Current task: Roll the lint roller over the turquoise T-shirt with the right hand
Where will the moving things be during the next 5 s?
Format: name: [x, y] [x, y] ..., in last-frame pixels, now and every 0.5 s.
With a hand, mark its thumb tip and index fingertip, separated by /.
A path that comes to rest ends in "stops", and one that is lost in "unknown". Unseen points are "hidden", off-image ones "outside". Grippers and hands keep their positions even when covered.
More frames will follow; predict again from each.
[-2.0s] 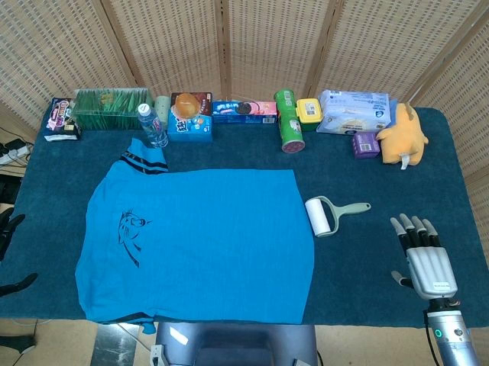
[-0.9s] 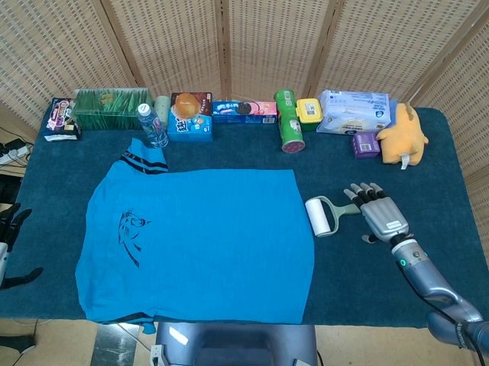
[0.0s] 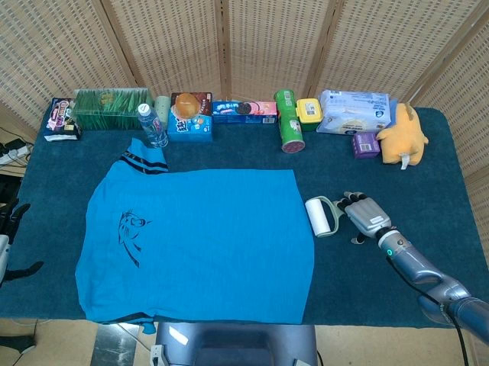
lint roller with pale green handle: [332, 214] [335, 220] [337, 223] [338, 223] [338, 223] [339, 223] [345, 210] [338, 212] [336, 217] [336, 216] [334, 212]
right robot hand: [352, 241]/[335, 203] [351, 239]/[338, 209] [351, 240]/[341, 211] [351, 237]/[343, 214] [350, 236]/[344, 215] [353, 228]/[347, 214] [357, 218]/[352, 207] [352, 219]/[346, 207] [350, 221]/[343, 209] [347, 222]/[342, 210] [344, 219]/[342, 207]

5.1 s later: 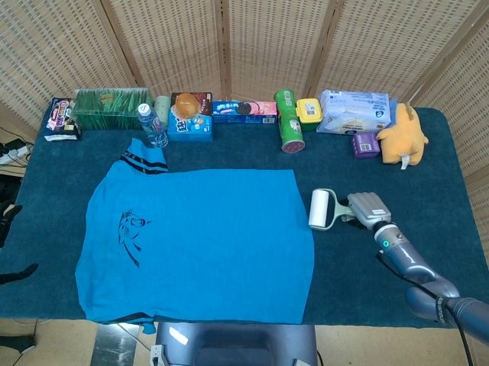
lint roller with pale green handle: [333, 210] [314, 206] [294, 210] [286, 217] [276, 219] [257, 223] [241, 227] [236, 230] [263, 223] [300, 213] [286, 216]
left robot hand: [37, 265]/[22, 206] [38, 265]/[22, 207] [37, 267]/[22, 208] [37, 268]/[23, 208] [36, 268]/[21, 208] [35, 268]/[21, 208] [37, 268]/[24, 208] [38, 268]/[26, 209] [40, 269]/[28, 210] stops
right robot hand: [343, 218]/[342, 206] [325, 213]/[322, 200] [305, 213]/[300, 201] [292, 218]/[287, 207] [281, 220]/[276, 209] [262, 223]/[256, 212] [246, 226]/[238, 217] [240, 229]/[232, 219] [267, 220]/[259, 210] [301, 211]/[293, 201] [287, 214]/[280, 204]

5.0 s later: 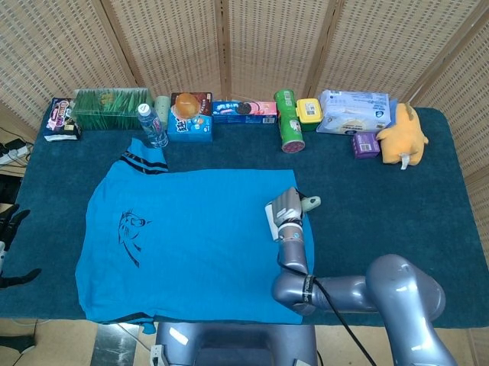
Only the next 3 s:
lint roller with pale green handle: [286, 216] [261, 225] [274, 223] [314, 211] [333, 199] [343, 197] [348, 194]
right robot hand: [287, 214]/[280, 204] [262, 223]/[254, 213] [275, 221]/[267, 211] [314, 208]/[306, 197] [330, 196]/[324, 181] [349, 189]/[349, 157] [373, 206]/[368, 158]

